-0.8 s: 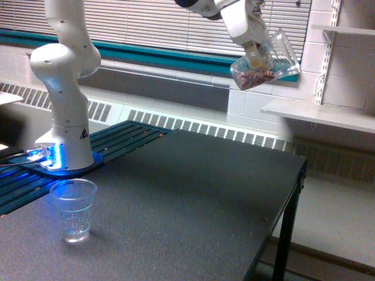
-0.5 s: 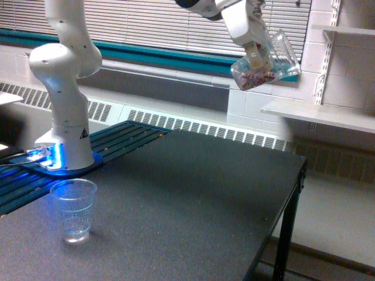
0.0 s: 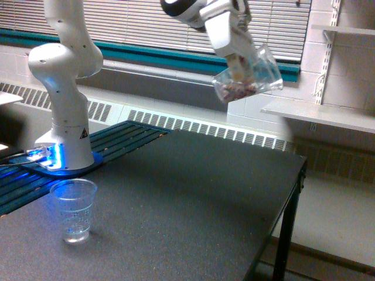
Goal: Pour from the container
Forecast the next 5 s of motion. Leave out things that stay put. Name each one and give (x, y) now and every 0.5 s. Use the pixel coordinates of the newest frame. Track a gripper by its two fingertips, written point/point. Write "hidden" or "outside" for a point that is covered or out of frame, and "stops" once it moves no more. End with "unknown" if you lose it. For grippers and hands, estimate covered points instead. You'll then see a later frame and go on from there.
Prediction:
clear plastic pouring cup: (248, 77) (204, 92) (161, 109) (123, 123) (94, 135) (79, 142) (72, 145) (73, 151) (76, 155) (72, 155) (71, 154)
red and white wrapped candies: (238, 91) (191, 105) (146, 119) (110, 131) (82, 140) (69, 144) (64, 146) (66, 151) (72, 159) (69, 176) (74, 224)
gripper: (247, 86)/(248, 86) (207, 99)/(209, 100) (159, 117)/(162, 118) (117, 130)/(120, 130) (90, 141)/(93, 141) (74, 145)/(78, 145) (66, 145)/(69, 146) (69, 151)/(72, 152) (72, 155)/(76, 156) (68, 155)/(71, 156) (67, 154)/(70, 155)

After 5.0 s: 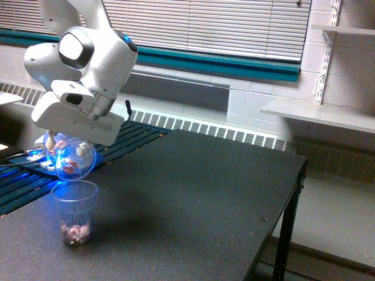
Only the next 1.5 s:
red and white wrapped candies: (74, 224) (75, 227) (77, 230) (78, 232)

